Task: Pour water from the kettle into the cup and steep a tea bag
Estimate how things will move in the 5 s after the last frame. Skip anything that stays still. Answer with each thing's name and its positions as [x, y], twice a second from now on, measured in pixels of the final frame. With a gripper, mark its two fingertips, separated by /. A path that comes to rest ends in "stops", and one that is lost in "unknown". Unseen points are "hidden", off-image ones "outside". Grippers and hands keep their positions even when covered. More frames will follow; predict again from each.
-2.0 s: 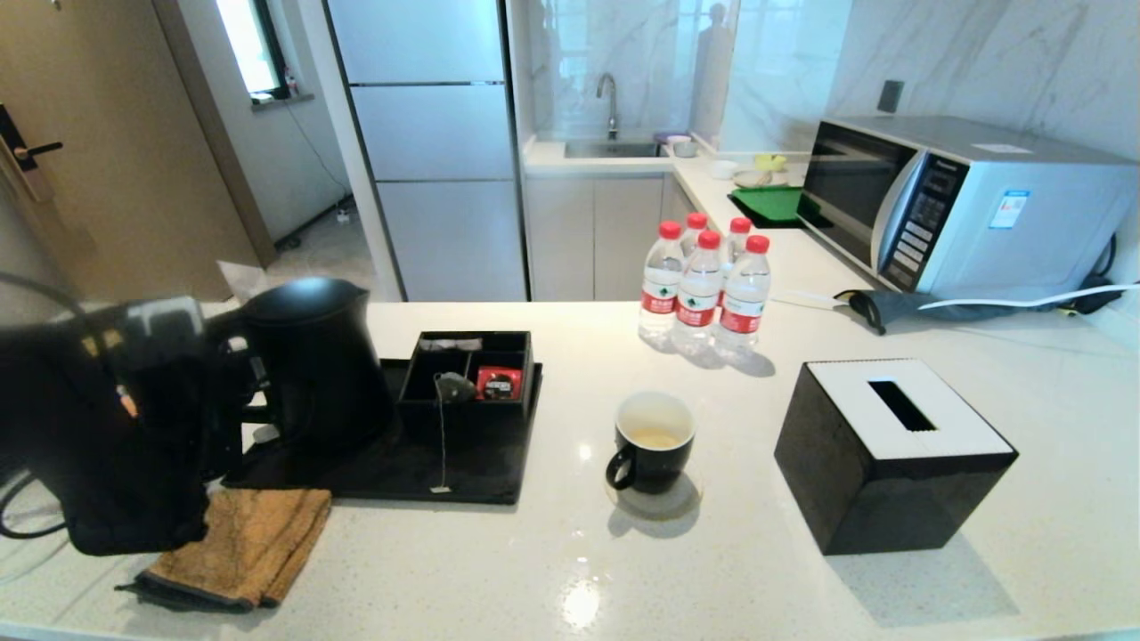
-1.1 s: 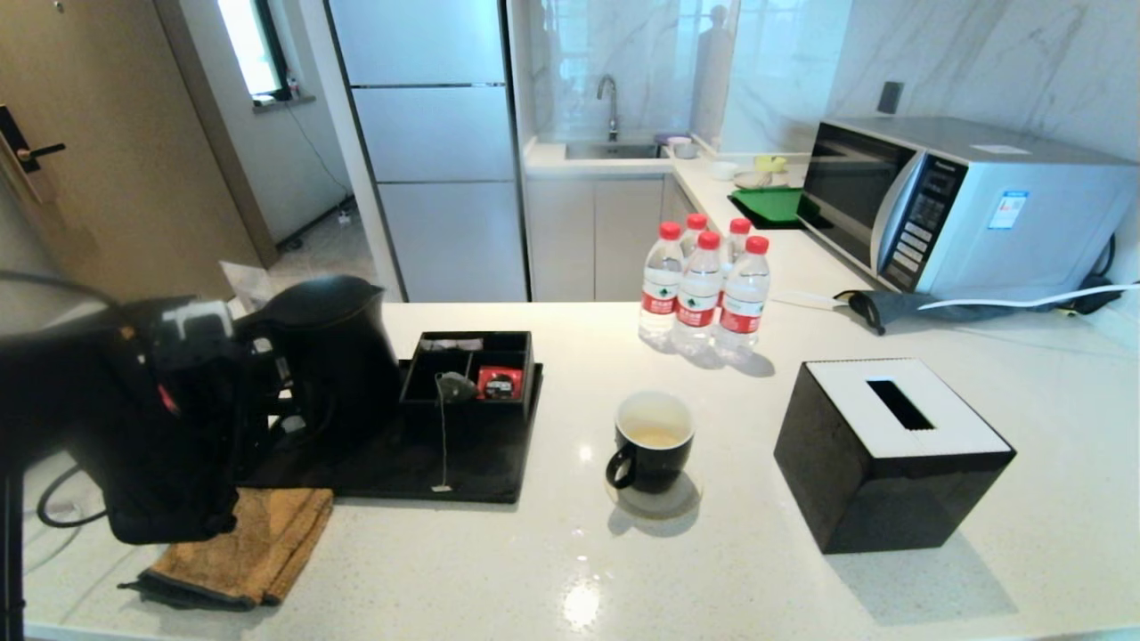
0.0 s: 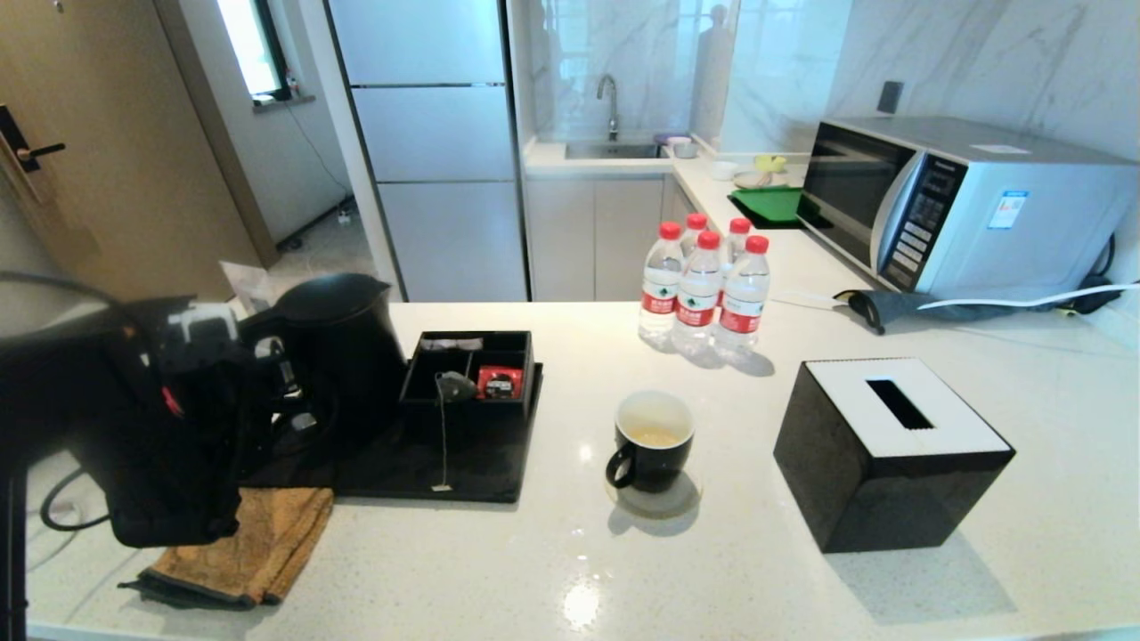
robot's left gripper: [213, 363]/[275, 346] [194, 381]/[277, 359] [165, 405]/[262, 378] [159, 418]/[223, 399] [156, 428]/[160, 428] [180, 412]/[183, 411] [263, 370]/[266, 370] [325, 321]/[327, 322] [360, 346]/[362, 347] [423, 330]/[425, 332] [454, 333]/[456, 334]

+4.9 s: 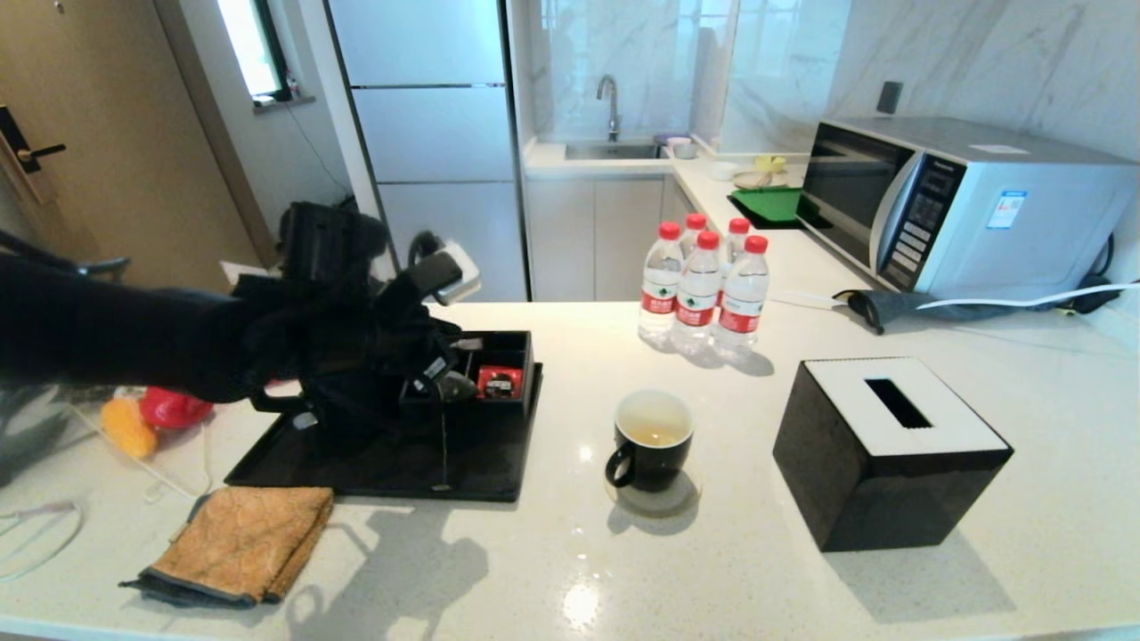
robot's left gripper: [455, 332]/[456, 334] [434, 336]/[455, 366] [418, 338]/[455, 389] [419, 338]/[461, 394] [426, 338]/[468, 394] [426, 343]/[469, 400] [427, 345]/[470, 402] [437, 358]/[460, 390] [448, 373]/[449, 374] [443, 367]/[444, 368] [433, 364]/[434, 366]

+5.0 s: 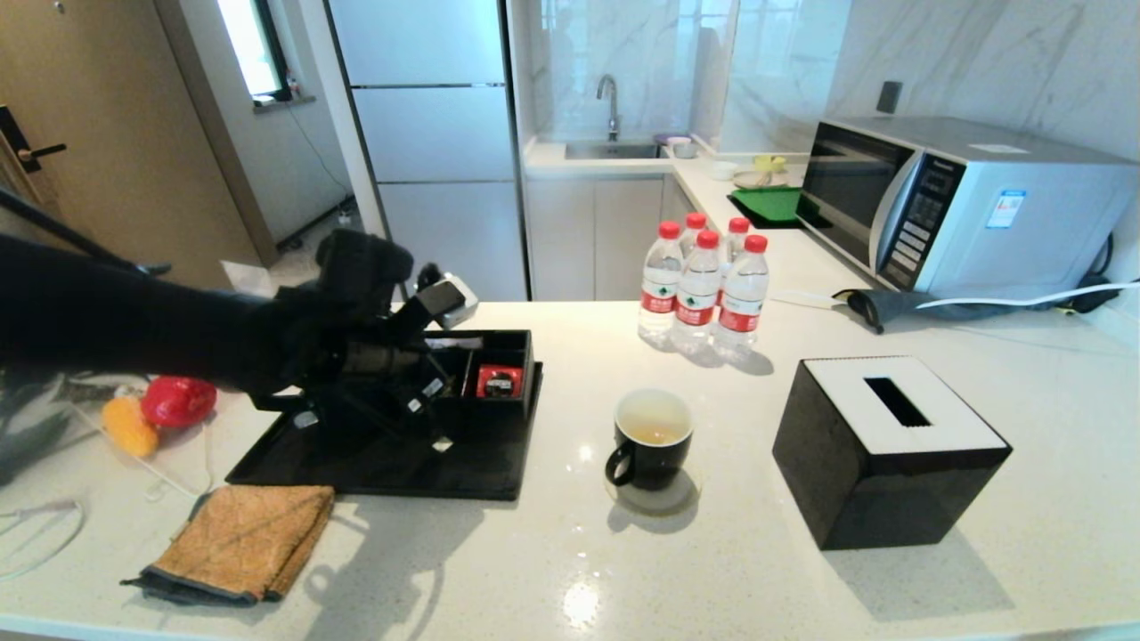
robot's left gripper: [433, 364]/[434, 366] [404, 393]/[406, 394] [361, 420]/[364, 421] [329, 424]/[332, 424] [335, 443]/[345, 444] [345, 447]/[410, 451] [352, 452]/[431, 449] [369, 452]/[449, 448] [378, 449]/[458, 445] [382, 443]/[462, 439] [383, 440]/[463, 436]

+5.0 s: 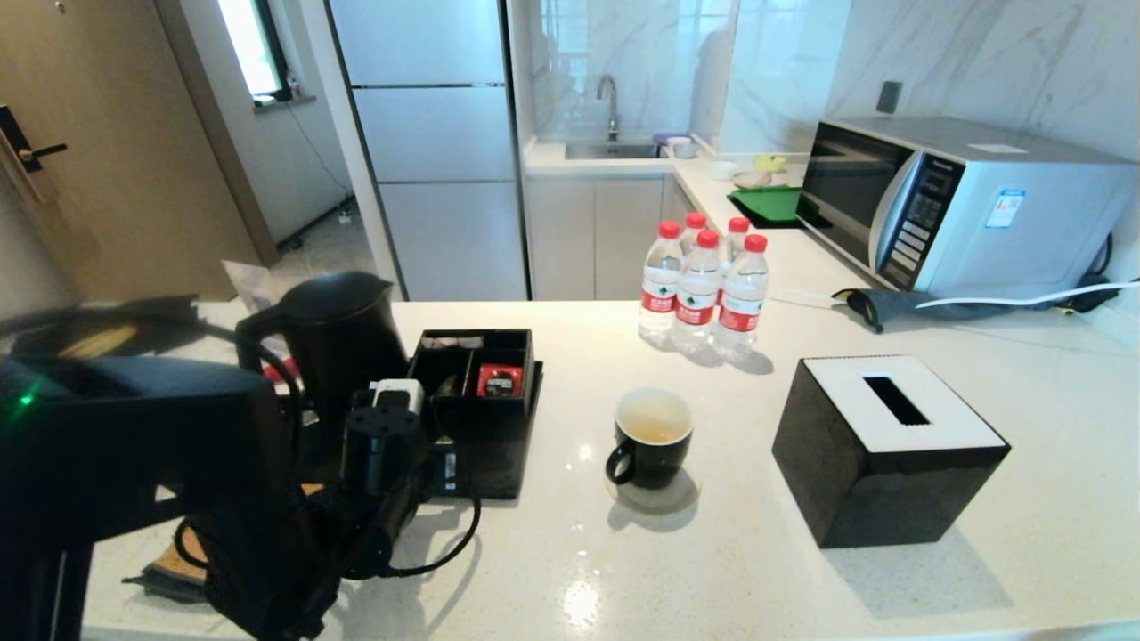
robot's left gripper: [383, 440]/[463, 436] [394, 430]/[471, 425] [399, 431]/[474, 425] [407, 433]/[479, 427] [411, 430]/[482, 424] [411, 433]/[482, 427] [412, 434]/[483, 427] [410, 432]/[480, 426] [410, 432]/[480, 426] [409, 435]/[479, 429] [416, 433]/[470, 429]

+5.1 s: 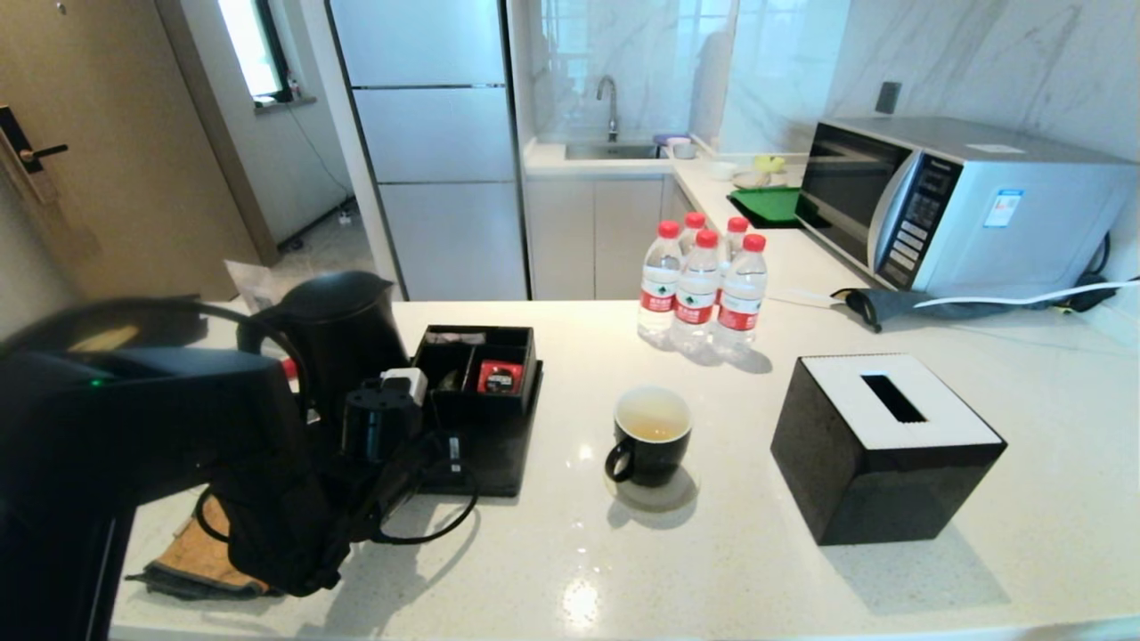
robot's left gripper: [420, 432]/[467, 429] [443, 432]/[444, 432] [443, 436]/[445, 436] [437, 434]/[438, 434] [423, 419]/[425, 419] [410, 391]/[412, 391] [404, 372]/[405, 372] [401, 359]/[402, 359] [398, 338]/[400, 338] [390, 325]/[392, 325] [382, 308]/[384, 308]

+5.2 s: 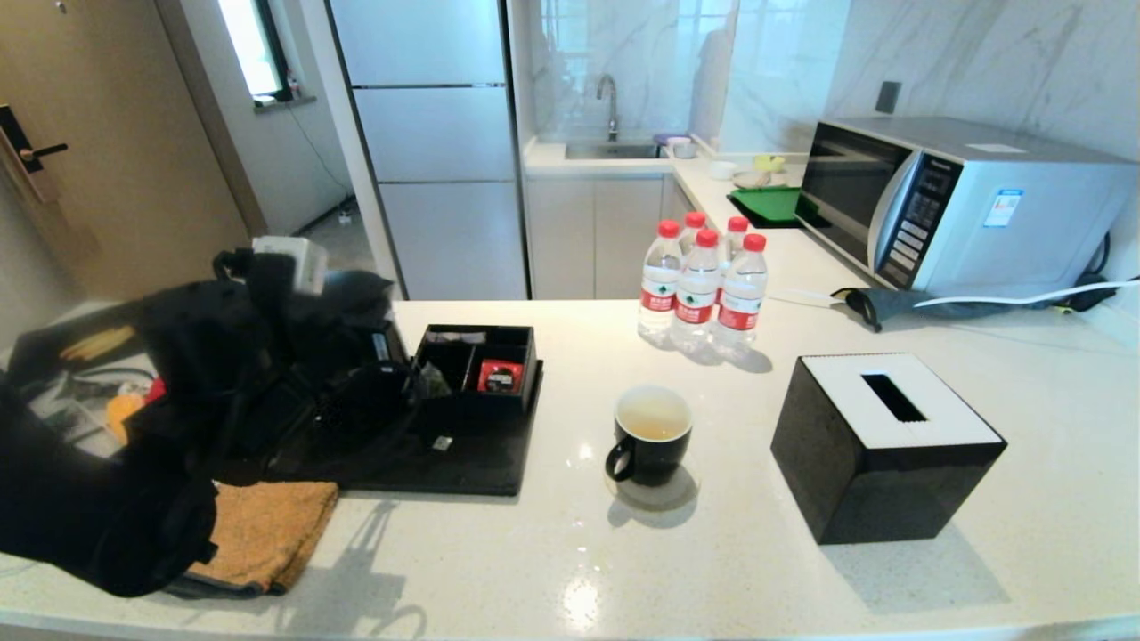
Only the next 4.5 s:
pyramid tea bag: [429, 381] [389, 394] [406, 369] [422, 377] [469, 361] [555, 346] [597, 338] [592, 364] [648, 354] [653, 366]
robot's left gripper: [377, 301]/[379, 301] [369, 266]/[371, 266] [375, 231]/[378, 231] [395, 225]/[398, 225] [445, 213]/[448, 214] [524, 214]/[526, 214] [577, 217]/[580, 218] [616, 225]/[619, 226] [640, 243]/[643, 244] [650, 252]/[652, 253]

